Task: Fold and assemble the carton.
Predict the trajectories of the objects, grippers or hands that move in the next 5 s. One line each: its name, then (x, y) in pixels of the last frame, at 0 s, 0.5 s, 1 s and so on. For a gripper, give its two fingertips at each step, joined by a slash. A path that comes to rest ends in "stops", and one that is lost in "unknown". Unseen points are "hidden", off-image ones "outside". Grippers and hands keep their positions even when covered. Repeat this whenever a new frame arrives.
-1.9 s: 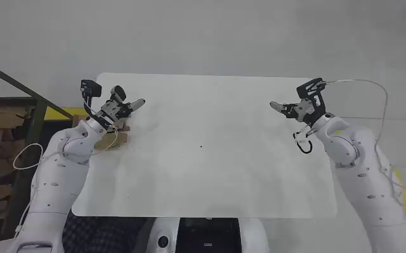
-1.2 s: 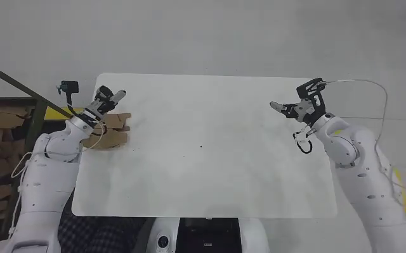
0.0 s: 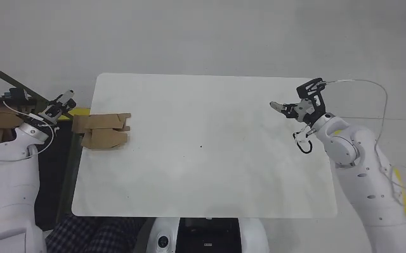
brown cardboard carton: (103, 130) (103, 130) (103, 130) (103, 130) (105, 128) (110, 112) (119, 96) (153, 89) (191, 99) (213, 113) (218, 122)
robot's left gripper: (70, 98)/(71, 91) (49, 111)/(59, 101) (60, 130)/(76, 119) (70, 129)/(85, 119) (79, 119)/(79, 118) (72, 101)/(72, 100) (91, 79)/(91, 79) (127, 68)/(127, 67) (167, 73)/(167, 73) (198, 87)/(198, 87) (202, 94)/(202, 94)

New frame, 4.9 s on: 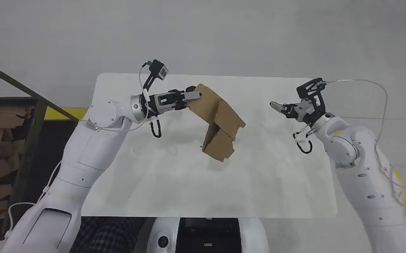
brown cardboard carton: (218, 121) (219, 122) (218, 122) (219, 121) (220, 120) (220, 120) (216, 120) (213, 123) (214, 126) (214, 126) (214, 131)
robot's left gripper: (202, 94)/(202, 94) (202, 94)/(202, 94) (202, 94)/(202, 94) (202, 94)/(202, 94) (202, 92)/(202, 92) (202, 92)/(202, 92) (194, 92)/(194, 92) (192, 96)/(192, 96) (192, 96)/(192, 96) (192, 96)/(192, 96) (181, 96)/(175, 80)
robot's right gripper: (269, 105)/(301, 88) (269, 105)/(301, 88) (267, 105)/(290, 101) (251, 116)/(257, 124) (246, 115)/(242, 127) (245, 111)/(236, 124) (254, 108)/(240, 121) (254, 111)/(237, 124) (243, 116)/(238, 120) (239, 119)/(239, 119) (241, 120)/(241, 120)

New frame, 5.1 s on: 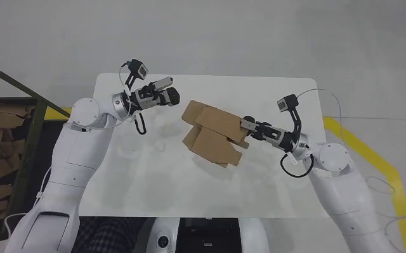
brown cardboard carton: (214, 133) (213, 134) (211, 134) (213, 129) (215, 120) (217, 110) (215, 104) (211, 108) (207, 124) (212, 143) (214, 150)
robot's left gripper: (179, 95)/(171, 79) (189, 113)/(184, 100) (194, 119)/(190, 105) (195, 116)/(188, 101) (191, 115)/(187, 100) (197, 119)/(194, 104) (200, 115)/(200, 106) (199, 109)/(199, 108) (192, 124)/(192, 124) (199, 145)/(199, 145) (202, 150)/(202, 150)
robot's right gripper: (239, 122)/(239, 123) (236, 124)/(236, 124) (234, 123)/(234, 123) (232, 125)/(232, 125) (242, 109)/(242, 109) (241, 103)/(241, 103) (241, 101)/(241, 101) (238, 103)/(239, 104) (253, 116)/(245, 117) (238, 140)/(231, 138) (225, 146)/(223, 144)

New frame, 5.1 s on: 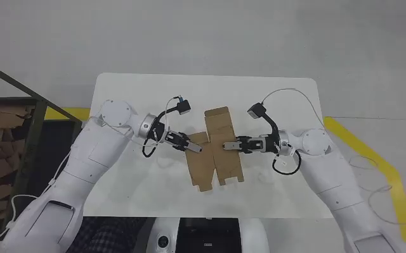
brown cardboard carton: (214, 151) (224, 124) (236, 97) (230, 101) (226, 101) (221, 112) (216, 133) (214, 145) (215, 145) (215, 144) (218, 134)
robot's left gripper: (202, 150)/(202, 151) (196, 127)/(195, 118) (195, 119)/(197, 108) (201, 117)/(204, 102) (207, 107)/(207, 106) (200, 114)/(200, 114) (193, 134)/(193, 133) (191, 143)/(191, 143) (191, 145)/(191, 145) (190, 138)/(189, 134) (188, 133)/(185, 123)
robot's right gripper: (224, 146)/(223, 145) (237, 118)/(237, 118) (246, 97)/(246, 97) (237, 100)/(237, 101) (236, 100)/(236, 104) (254, 97)/(246, 110) (256, 126)/(242, 132) (244, 143)/(235, 147) (234, 155)/(232, 156) (235, 151)/(235, 151) (238, 143)/(238, 143)

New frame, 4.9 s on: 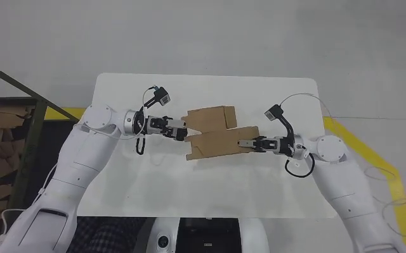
brown cardboard carton: (218, 133) (217, 136) (217, 136) (214, 136) (213, 135) (213, 134) (210, 132) (204, 130) (205, 133) stops
robot's left gripper: (187, 133)/(184, 124) (188, 128)/(185, 116) (188, 127)/(184, 116) (191, 125)/(189, 115) (193, 123)/(193, 116) (195, 121)/(197, 120) (195, 121)/(196, 121) (194, 121)/(194, 121) (201, 128)/(201, 128) (204, 134)/(204, 134) (203, 128)/(203, 128)
robot's right gripper: (238, 143)/(238, 143) (235, 146)/(235, 146) (235, 146)/(235, 146) (231, 146)/(231, 146) (230, 145)/(230, 145) (231, 144)/(231, 144) (232, 143)/(232, 143) (256, 128)/(256, 126) (242, 130)/(236, 128) (234, 129)/(224, 130) (237, 129)/(227, 131)

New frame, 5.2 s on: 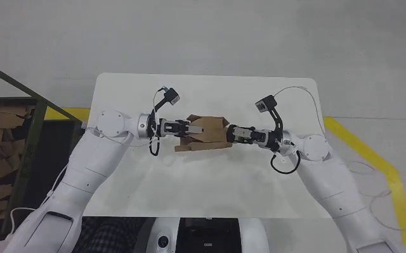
brown cardboard carton: (206, 134) (205, 140) (207, 140) (211, 142) (214, 144) (216, 145) (216, 147) (214, 148) (215, 146) stops
robot's left gripper: (204, 130)/(204, 130) (204, 137)/(204, 137) (205, 138)/(205, 138) (204, 137)/(204, 137) (204, 139)/(204, 139) (204, 138)/(203, 137) (199, 134)/(188, 128) (205, 136)/(194, 131) (208, 137)/(202, 136) (197, 127)/(186, 121) (195, 128)/(189, 121)
robot's right gripper: (235, 131)/(225, 132) (234, 132)/(222, 134) (229, 130)/(219, 133) (220, 136)/(216, 138) (216, 142)/(216, 142) (217, 143)/(217, 143) (216, 144)/(216, 144) (211, 146)/(211, 146) (209, 145)/(209, 146) (216, 140)/(216, 140) (212, 146)/(212, 146)

